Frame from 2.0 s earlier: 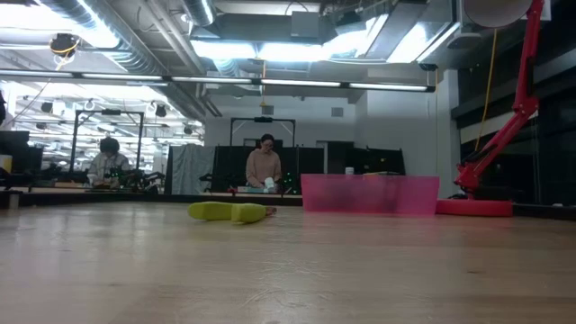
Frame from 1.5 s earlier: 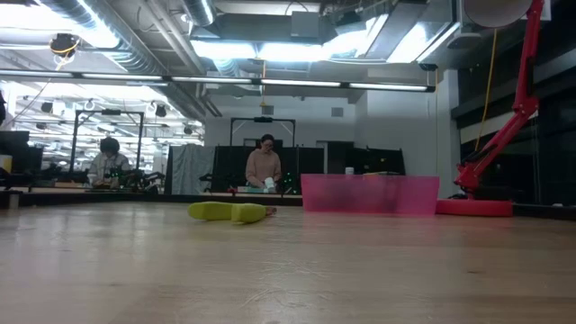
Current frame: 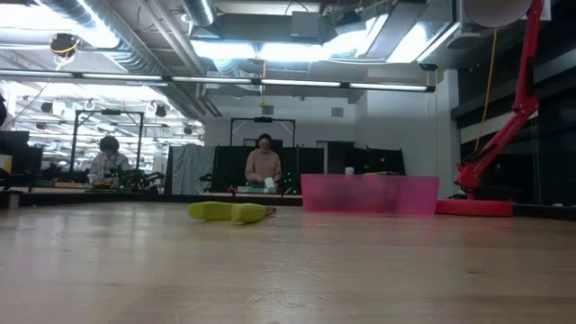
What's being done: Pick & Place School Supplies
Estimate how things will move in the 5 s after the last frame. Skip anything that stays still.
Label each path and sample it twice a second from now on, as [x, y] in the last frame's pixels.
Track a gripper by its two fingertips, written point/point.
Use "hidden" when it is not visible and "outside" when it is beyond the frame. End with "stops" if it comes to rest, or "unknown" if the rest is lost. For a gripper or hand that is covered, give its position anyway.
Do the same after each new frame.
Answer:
yellow-handled tool: hidden [441, 6] [551, 31] hidden hidden hidden hidden hidden hidden hidden hidden
robot's left gripper: outside outside outside outside outside outside outside outside [183, 137]/[196, 126] [198, 190]/[213, 186] [207, 219]/[223, 219]
robot's right gripper: outside outside outside/[574, 5] outside outside outside outside [490, 37]/[501, 53] outside/[430, 4] outside outside

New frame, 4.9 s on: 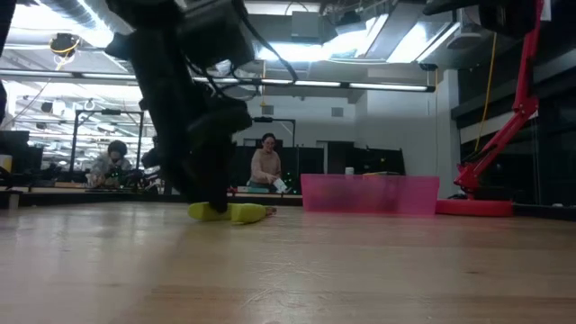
yellow-handled pliers: [231, 212] [238, 210] [337, 34] hidden hidden hidden hidden hidden [430, 31] [541, 107] hidden
robot's left gripper: [208, 212]/[223, 210] [215, 218]/[218, 218] [327, 77]/[329, 71] outside outside outside outside outside [314, 17]/outside [267, 62]/[271, 42] [265, 58]/[269, 39]

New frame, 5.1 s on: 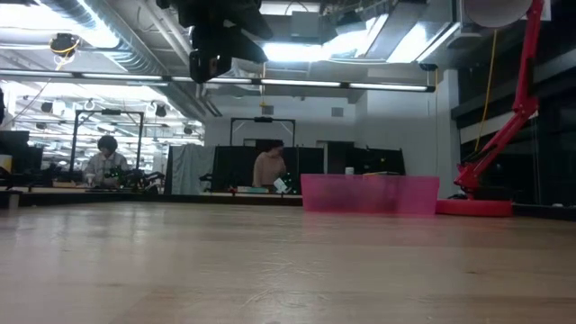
robot's left gripper: [265, 58]/[269, 39] [265, 59]/[270, 39] [255, 27]/[258, 12] outside outside outside outside outside [148, 28]/[141, 11] [161, 90]/[157, 80] [150, 111]/[138, 98]
robot's right gripper: outside outside outside outside outside outside outside outside outside outside outside/[439, 22]

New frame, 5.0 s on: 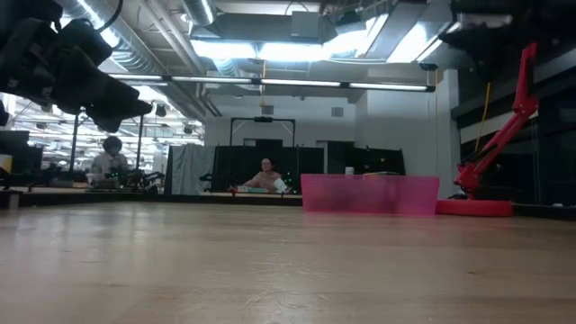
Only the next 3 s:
robot's right gripper: outside/[439, 22] [487, 47]/[466, 74] [470, 65]/[455, 81] [471, 56]/[456, 76] stops

